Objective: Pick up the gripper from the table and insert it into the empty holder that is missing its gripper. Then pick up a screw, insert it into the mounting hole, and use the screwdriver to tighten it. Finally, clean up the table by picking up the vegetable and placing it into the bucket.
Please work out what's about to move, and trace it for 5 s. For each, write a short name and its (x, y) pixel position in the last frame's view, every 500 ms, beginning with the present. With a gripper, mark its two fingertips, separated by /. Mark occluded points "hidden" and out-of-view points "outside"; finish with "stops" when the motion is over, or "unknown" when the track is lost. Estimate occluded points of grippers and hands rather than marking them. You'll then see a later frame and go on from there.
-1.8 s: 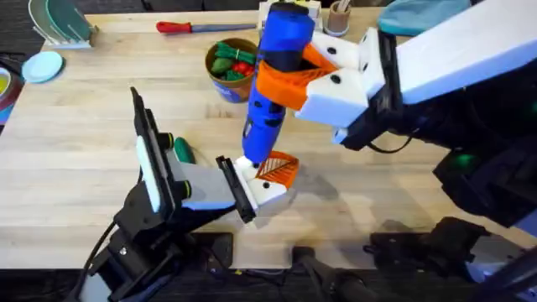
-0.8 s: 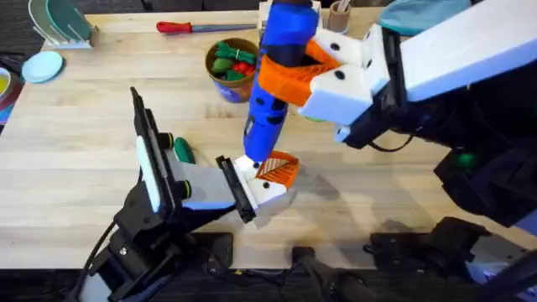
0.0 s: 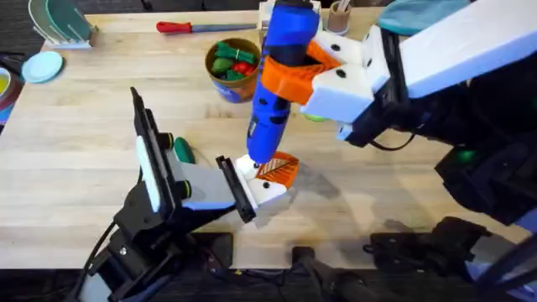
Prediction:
blue electric screwdriver: (279, 78) (278, 78) (277, 77) (276, 80) (279, 75) (280, 71) (278, 73) (276, 76) (276, 77) (297, 44) (384, 40)
right gripper: (263, 70)/(284, 42) (262, 69)/(283, 41) (261, 68)/(282, 40) (260, 70)/(281, 42) (263, 66)/(285, 38) (264, 63)/(286, 35) (263, 64)/(284, 36) (261, 65)/(282, 38) (261, 66)/(282, 39) (290, 18)/(312, 2) (368, 33)/(379, 18)

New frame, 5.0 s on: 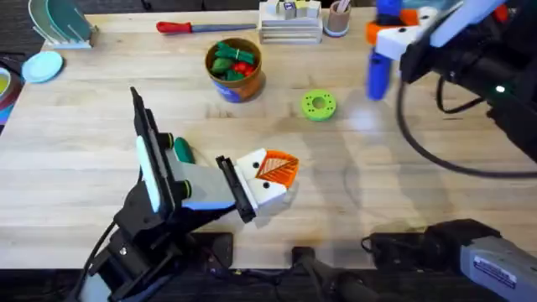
blue electric screwdriver: (384, 40) (398, 79) (407, 102) hidden hidden (398, 91) stops
green toy cucumber: (185, 154) (185, 154) (185, 154) (185, 154) (185, 154) (185, 154) (185, 154) (185, 154) (185, 155) (190, 140) (204, 103)
left gripper: (298, 159)/(299, 163) (298, 159)/(299, 163) (298, 159)/(299, 163) (289, 146)/(307, 175) (266, 130)/(302, 167) (201, 97)/(257, 115) (191, 102)/(250, 119) (134, 150)/(196, 123) (153, 163)/(196, 138) (171, 153)/(200, 132) (187, 111)/(213, 94)
right gripper: (368, 33)/(379, 18) (379, 76)/(385, 61) (383, 103)/(386, 86) (371, 108)/(384, 80) (353, 103)/(379, 66) (324, 86)/(357, 52) (323, 78)/(357, 49) stops

